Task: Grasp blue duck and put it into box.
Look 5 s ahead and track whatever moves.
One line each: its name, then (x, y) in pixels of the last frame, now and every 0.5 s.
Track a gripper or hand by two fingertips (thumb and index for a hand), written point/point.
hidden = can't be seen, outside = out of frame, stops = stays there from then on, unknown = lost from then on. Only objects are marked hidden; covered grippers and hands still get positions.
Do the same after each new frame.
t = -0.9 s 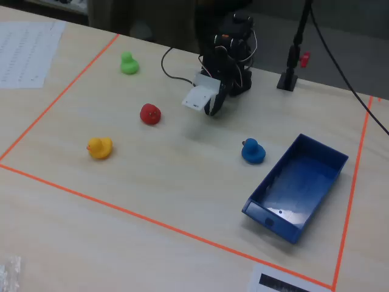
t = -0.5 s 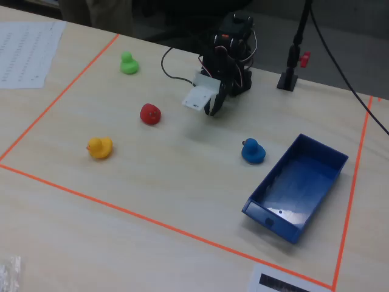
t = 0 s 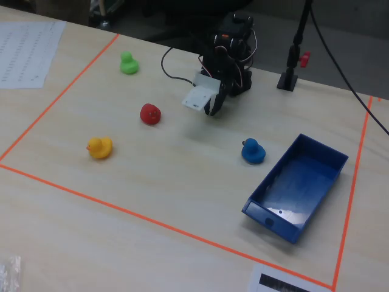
gripper: (210, 115)/(210, 115) (210, 115)/(210, 115) (210, 115)/(210, 115) (210, 115)/(211, 115) (211, 107)/(215, 109) (237, 107)/(262, 112) (238, 135)/(262, 141) (237, 143)/(260, 149) (239, 146)/(256, 151) (245, 148)/(250, 150) (243, 149)/(248, 151)

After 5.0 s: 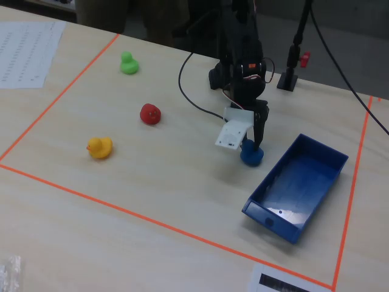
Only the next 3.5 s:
blue rubber duck: (252, 153) (271, 153) (290, 153) (310, 169) (307, 178) stops
human hand on the left: outside outside (182, 26)/(177, 33) (184, 18)/(178, 26) (226, 10)/(221, 16) (211, 7)/(207, 13) (194, 10)/(189, 16) (184, 12)/(178, 18)
human hand on the right: outside outside outside (284, 10)/(289, 15) (363, 16)/(367, 21) (314, 12)/(317, 18) (303, 11)/(310, 17) (297, 10)/(306, 16)
gripper: (243, 149)/(248, 151) (236, 140)/(240, 141) (274, 134)/(278, 135) (303, 159)/(314, 162) (270, 151)/(276, 153) (206, 123)/(206, 123) (212, 117)/(212, 117) (210, 115)/(211, 116)

